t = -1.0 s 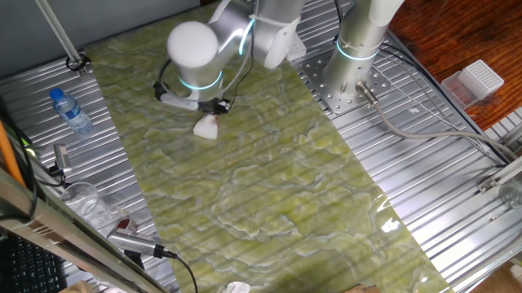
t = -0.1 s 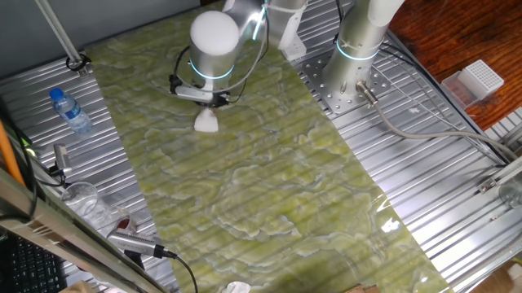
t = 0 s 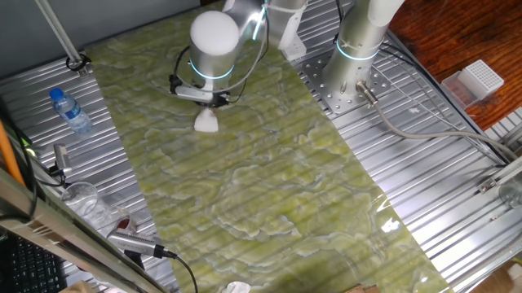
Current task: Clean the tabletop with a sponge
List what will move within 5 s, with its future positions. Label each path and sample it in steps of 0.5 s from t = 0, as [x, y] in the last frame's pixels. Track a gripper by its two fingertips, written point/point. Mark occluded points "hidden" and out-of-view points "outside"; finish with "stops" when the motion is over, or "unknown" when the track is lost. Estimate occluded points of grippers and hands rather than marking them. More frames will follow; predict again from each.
stained white sponge: [206, 120] [201, 117] [197, 114] [195, 112] [195, 114] [195, 117] [196, 120] [197, 123] [198, 127] [199, 132] [200, 136]
gripper: [207, 107]/[205, 107] [202, 106]/[200, 105] [197, 103]/[195, 103] [196, 101]/[195, 101] [198, 103]/[197, 102] [202, 106]/[201, 106] [205, 111]/[203, 110] [207, 114]/[206, 114] [207, 119]/[206, 119] [208, 122]/[207, 121] [211, 127]/[210, 126]

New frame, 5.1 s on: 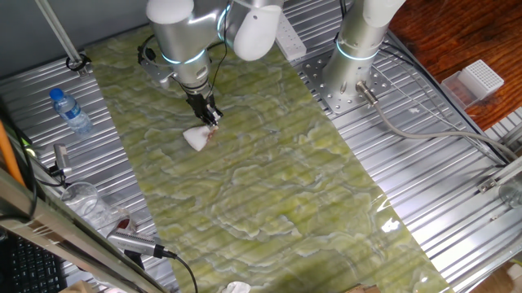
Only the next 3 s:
gripper: [211, 128]/[210, 127] [212, 130]/[211, 129] [213, 133]/[212, 132] [215, 134]/[211, 131] [220, 136]/[209, 125] [221, 134]/[210, 124] [217, 129]/[216, 128]

